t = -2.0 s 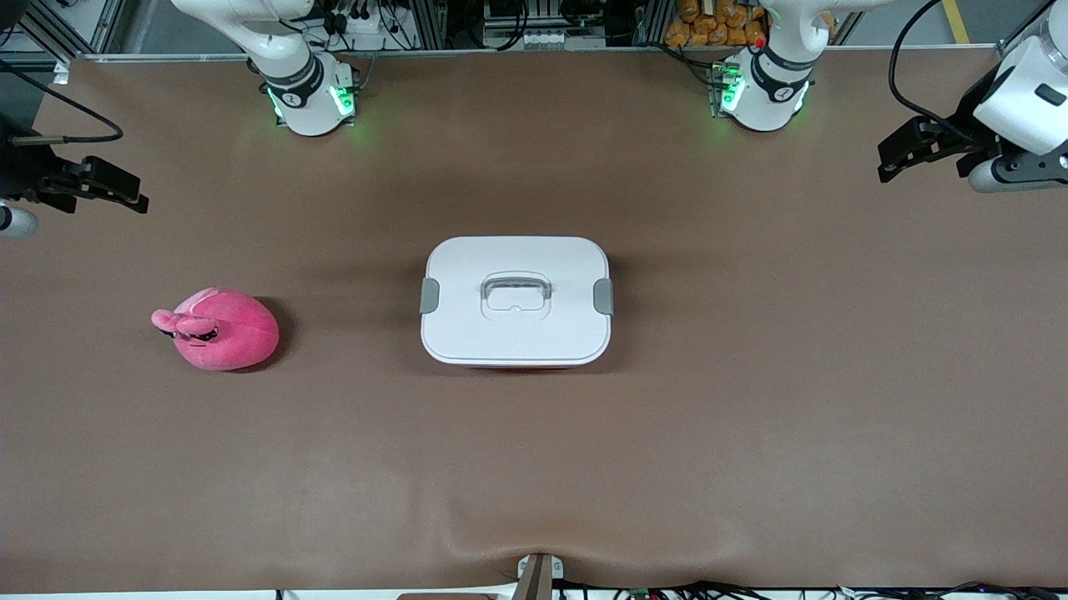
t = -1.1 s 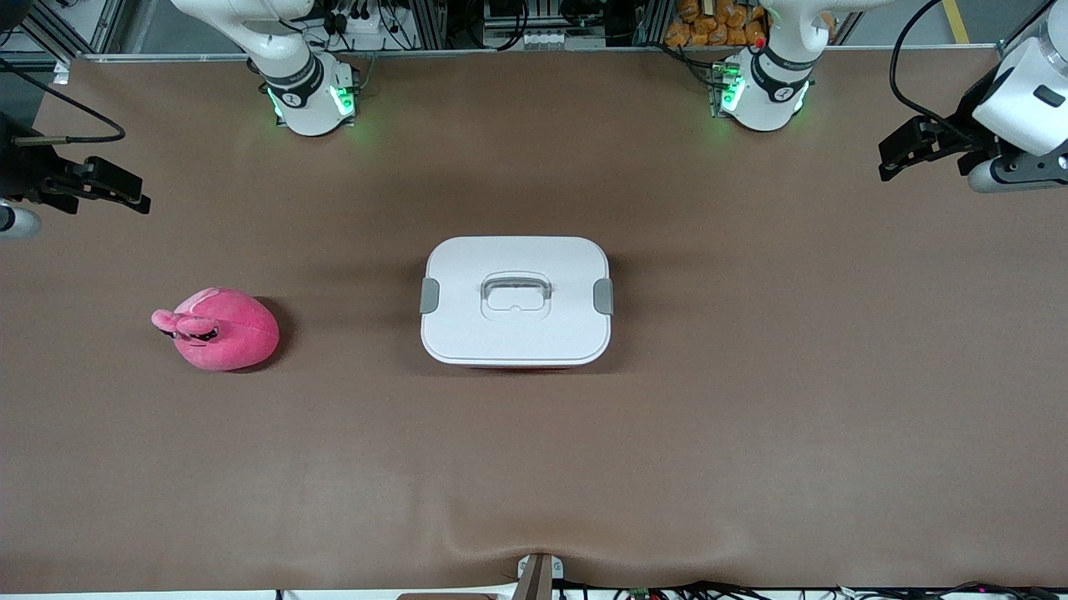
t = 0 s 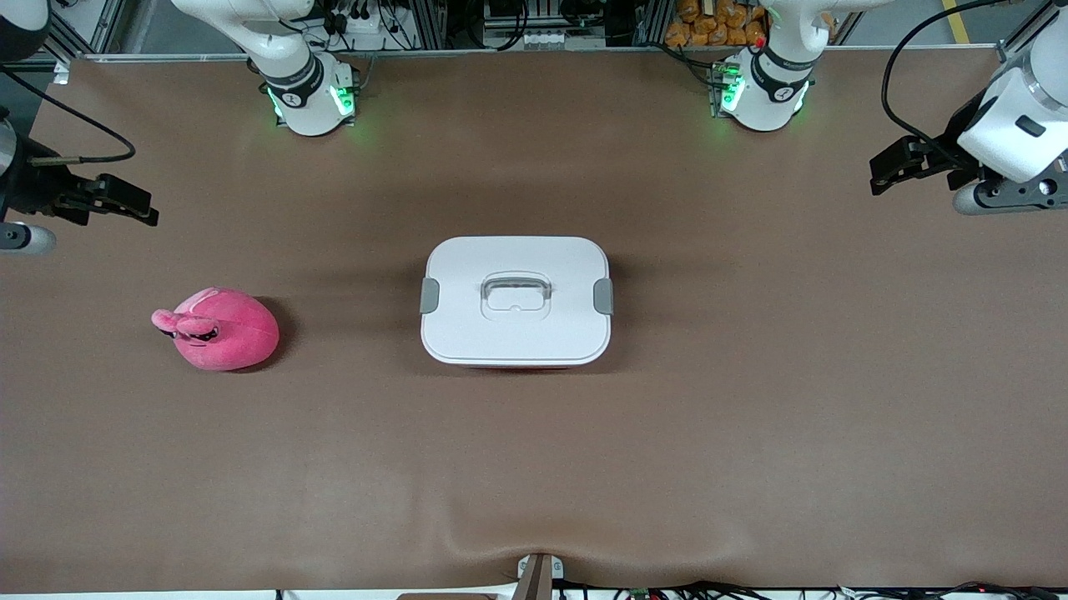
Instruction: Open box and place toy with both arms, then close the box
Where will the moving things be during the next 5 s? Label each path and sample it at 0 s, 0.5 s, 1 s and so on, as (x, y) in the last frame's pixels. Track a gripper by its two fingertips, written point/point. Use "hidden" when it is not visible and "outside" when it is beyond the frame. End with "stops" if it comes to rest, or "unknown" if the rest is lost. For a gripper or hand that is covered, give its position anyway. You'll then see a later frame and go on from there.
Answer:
robot's left gripper: (875, 190)/(946, 185) (857, 217)/(924, 208) (799, 231)/(860, 212) (729, 250)/(782, 220) (672, 261)/(714, 222) (614, 270)/(642, 225) (584, 277)/(601, 229) (546, 282)/(556, 235) (523, 294)/(527, 251) (516, 294)/(515, 254) (510, 294)/(510, 257)
robot's right gripper: (90, 219)/(154, 220) (104, 229)/(166, 230) (116, 235)/(176, 235) (136, 257)/(195, 243) (148, 294)/(198, 261) (174, 335)/(202, 290) (192, 345)/(211, 299) (199, 338)/(205, 323) (199, 332)/(202, 324) (176, 313)/(179, 307) (164, 301)/(169, 296)

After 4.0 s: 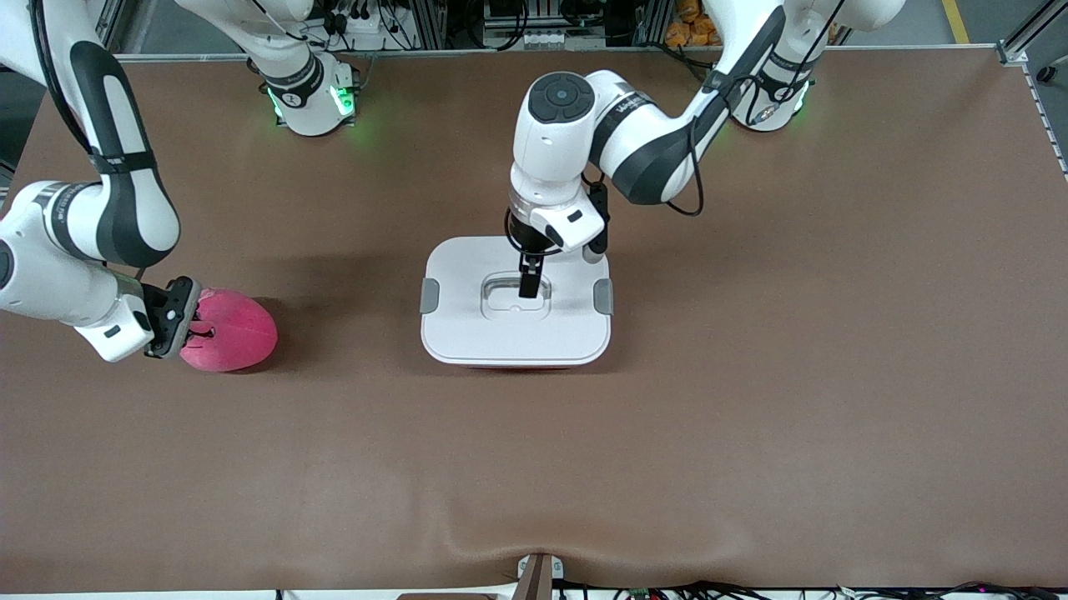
pink plush toy: (219, 330) (217, 321) (216, 312) (219, 304) (239, 303) (265, 310) (290, 317) (272, 315) (253, 312) (243, 308) (272, 300)
white box lid with grey handle: (516, 300) (516, 300) (516, 300) (516, 300) (516, 300) (516, 300) (516, 300) (515, 299) (514, 297) (516, 294) (553, 305)
robot's left gripper: (524, 294)/(527, 251) (516, 294)/(515, 254) (510, 294)/(510, 257) (511, 298)/(511, 268) (512, 298)/(512, 277) (511, 293)/(511, 285) (511, 291)/(511, 288) (511, 291)/(511, 288) (510, 290)/(510, 287) (507, 285)/(508, 282) (545, 293)/(545, 290)
robot's right gripper: (199, 332)/(202, 324) (176, 314)/(179, 307) (165, 301)/(169, 296) (187, 300)/(192, 296) (206, 295)/(211, 291) (231, 295)/(236, 292) (253, 309)/(258, 306) (249, 310)/(254, 306) (227, 306)/(233, 302) (196, 298)/(202, 294) (242, 293)/(248, 290)

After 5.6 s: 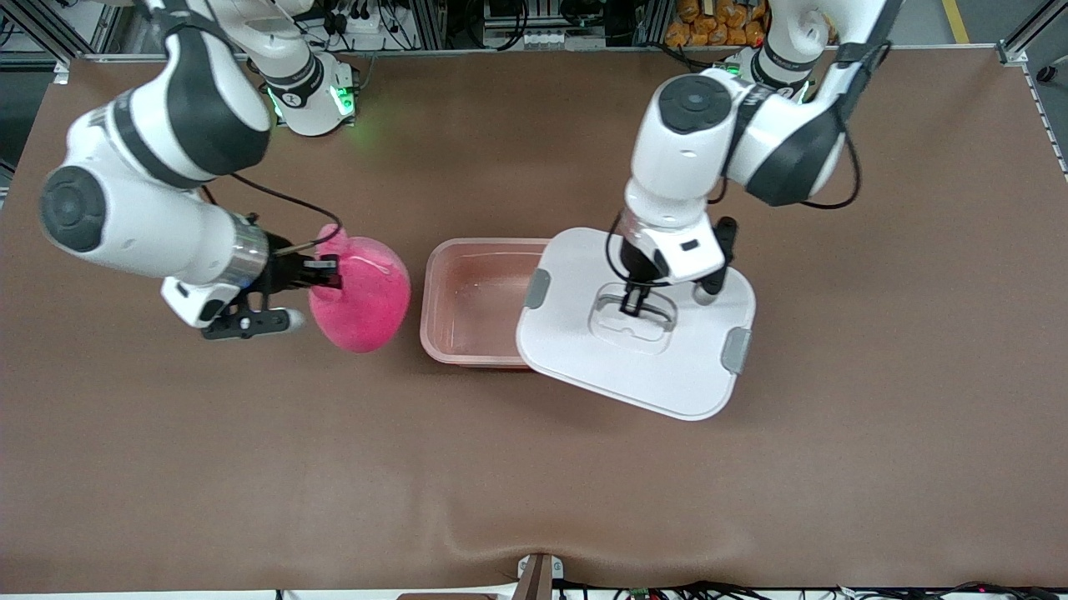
pink plush toy: (359, 292) (429, 288) (449, 286) (469, 284) (478, 290) (481, 301) (481, 306) (488, 307) (496, 308) (513, 308) (525, 309)
white box lid with grey handle: (636, 323) (703, 318) (744, 315) (785, 311) (808, 309) (820, 308) (828, 310) stops
robot's left gripper: (632, 313)/(633, 309) (699, 312)/(700, 309) (752, 311)/(754, 308) (791, 309)/(793, 305) (823, 307)/(825, 304) (828, 307)/(830, 304) (839, 308)/(841, 305) stops
robot's right gripper: (334, 283)/(341, 282) (406, 278)/(414, 278) (444, 271)/(452, 271) (455, 272)/(462, 272) (457, 283)/(464, 284) (464, 293)/(471, 293) (463, 301)/(470, 301) (465, 309)/(471, 309) (493, 308)/(499, 308) (533, 309)/(539, 309) (547, 315)/(553, 315)

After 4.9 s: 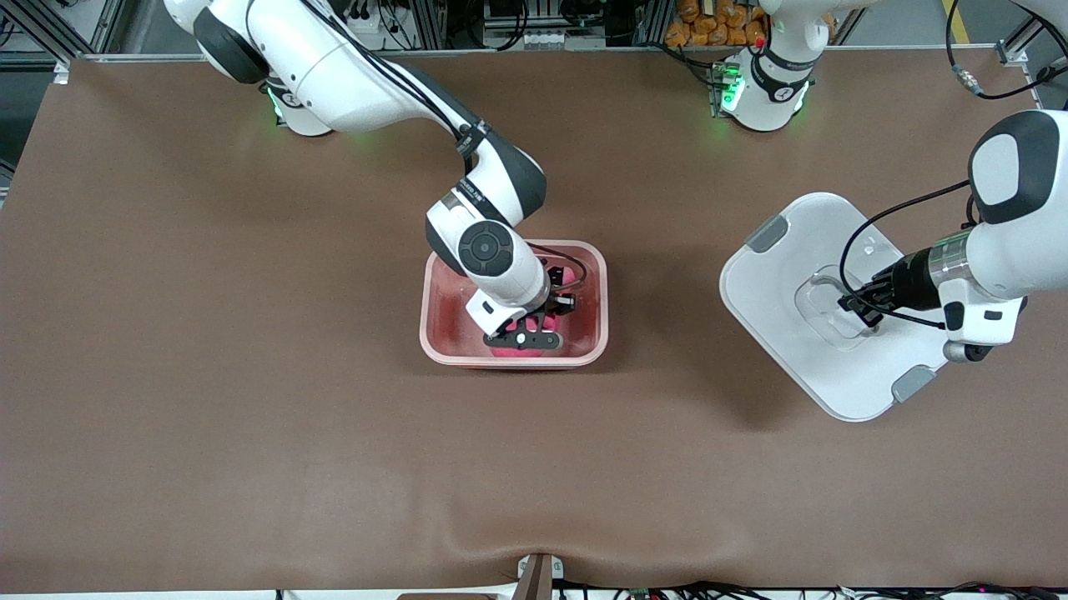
white box lid with grey handle: (834, 307) (834, 307) (834, 307) (835, 308) (833, 309) (779, 297) (695, 284) (615, 293) (563, 310) (540, 310) (520, 308)
robot's left gripper: (844, 305)/(846, 303) (845, 305)/(848, 303) (845, 305)/(848, 303) (845, 306)/(848, 303) (847, 307)/(850, 305) (789, 297)/(791, 294) (709, 280)/(711, 276) (614, 288)/(615, 284) (558, 305)/(558, 301) (527, 302)/(527, 299) (518, 300)/(518, 296)
robot's right gripper: (545, 314)/(551, 314) (552, 316)/(564, 316) (530, 320)/(573, 321) (526, 325)/(572, 327) (502, 334)/(551, 337) (411, 339)/(464, 343) (289, 331)/(348, 327) (153, 292)/(218, 283) (32, 230)/(103, 223) (29, 207)/(98, 202) (41, 206)/(109, 201)

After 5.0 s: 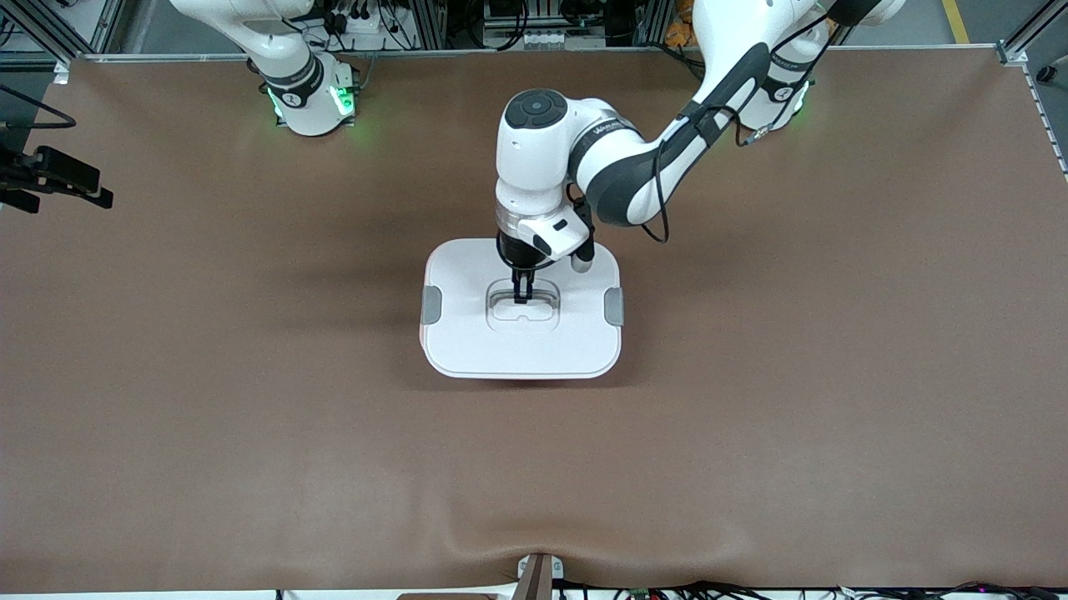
robot's left gripper: (518, 300)/(518, 297) (515, 297)/(515, 294) (512, 295)/(512, 292) (504, 287)/(504, 284) (507, 292)/(507, 289) (507, 292)/(507, 289) (507, 292)/(507, 289) (509, 292)/(509, 289) (509, 291)/(509, 288) (510, 300)/(511, 278) (511, 304)/(512, 263)

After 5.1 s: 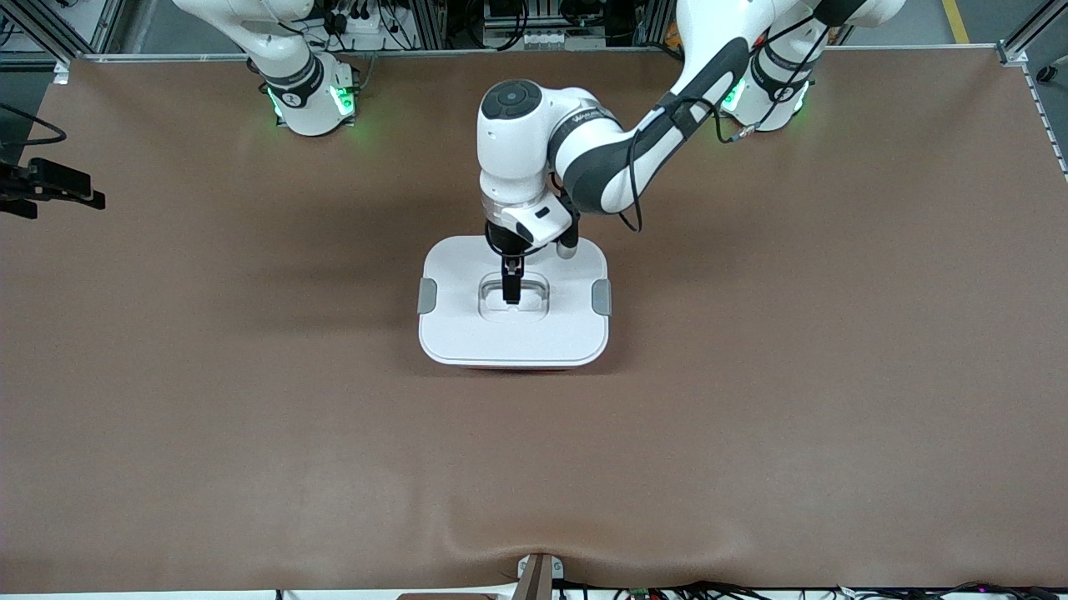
robot's left gripper: (511, 301)/(513, 260) (513, 285)/(520, 244) (570, 297)/(584, 250) (654, 308)/(683, 261) (741, 287)/(792, 252) (838, 275)/(899, 254) (868, 243)/(935, 227) (881, 201)/(950, 190) (868, 170)/(938, 161) stops
robot's right gripper: (38, 211)/(101, 202) (35, 212)/(98, 204) (36, 216)/(101, 207) (63, 211)/(130, 203) (59, 207)/(126, 204) (50, 211)/(118, 208) (51, 210)/(119, 207) (44, 209)/(113, 206) (30, 218)/(100, 216) stops

